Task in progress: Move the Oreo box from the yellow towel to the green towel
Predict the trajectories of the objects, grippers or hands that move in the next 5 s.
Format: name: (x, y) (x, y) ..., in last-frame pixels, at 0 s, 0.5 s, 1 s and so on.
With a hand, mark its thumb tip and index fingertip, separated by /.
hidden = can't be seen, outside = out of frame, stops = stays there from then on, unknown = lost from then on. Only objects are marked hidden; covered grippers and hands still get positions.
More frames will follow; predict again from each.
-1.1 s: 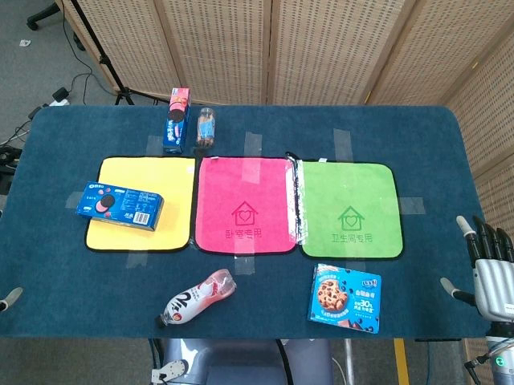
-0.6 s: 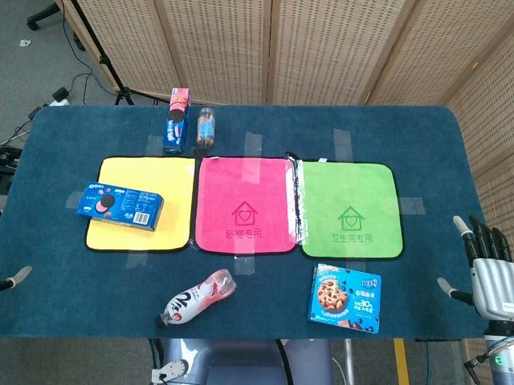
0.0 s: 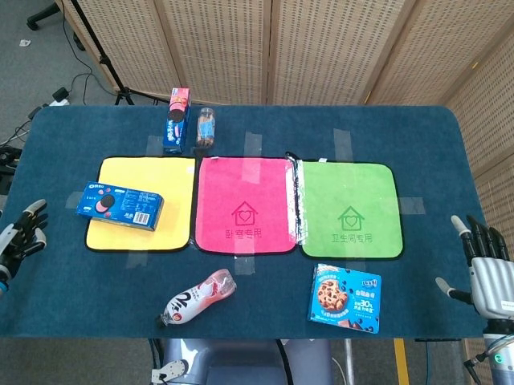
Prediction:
blue Oreo box with barcode: (120, 206) (120, 206) (124, 206) (151, 205) (191, 201) (233, 205) (267, 213) (275, 215) stops
left robot hand: (38, 229)/(44, 201) (46, 207)/(50, 184) (68, 202)/(73, 182) (100, 207)/(106, 186) (145, 209)/(149, 187) (189, 210)/(194, 188) (225, 214)/(231, 192) (217, 203)/(211, 173) (145, 203)/(122, 156) (60, 224)/(30, 172) (27, 228)/(2, 182)
right robot hand: (437, 278)/(453, 217) (439, 277)/(455, 215) (439, 277)/(455, 215) (439, 277)/(456, 215) (440, 277)/(457, 215) (441, 276)/(458, 214) (443, 275)/(461, 214) (441, 274)/(459, 213) (422, 262)/(428, 200) (348, 236)/(328, 198) (268, 228)/(242, 212)

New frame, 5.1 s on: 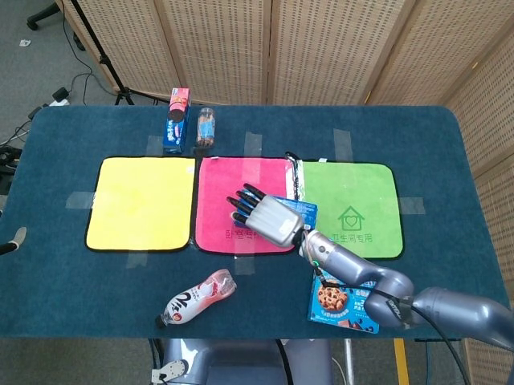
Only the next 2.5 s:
blue Oreo box with barcode: (275, 215) (275, 215) (284, 215) (318, 210) (349, 204) (357, 202)
left robot hand: (24, 228)/(0, 183) (24, 228)/(0, 183) (26, 228)/(0, 182) (34, 229)/(3, 182) (41, 231)/(11, 182) (42, 232)/(12, 183)
right robot hand: (257, 228)/(231, 214) (231, 232)/(208, 224) (247, 226)/(229, 217) (279, 223)/(262, 211) (312, 222)/(294, 210) (319, 224)/(298, 213)

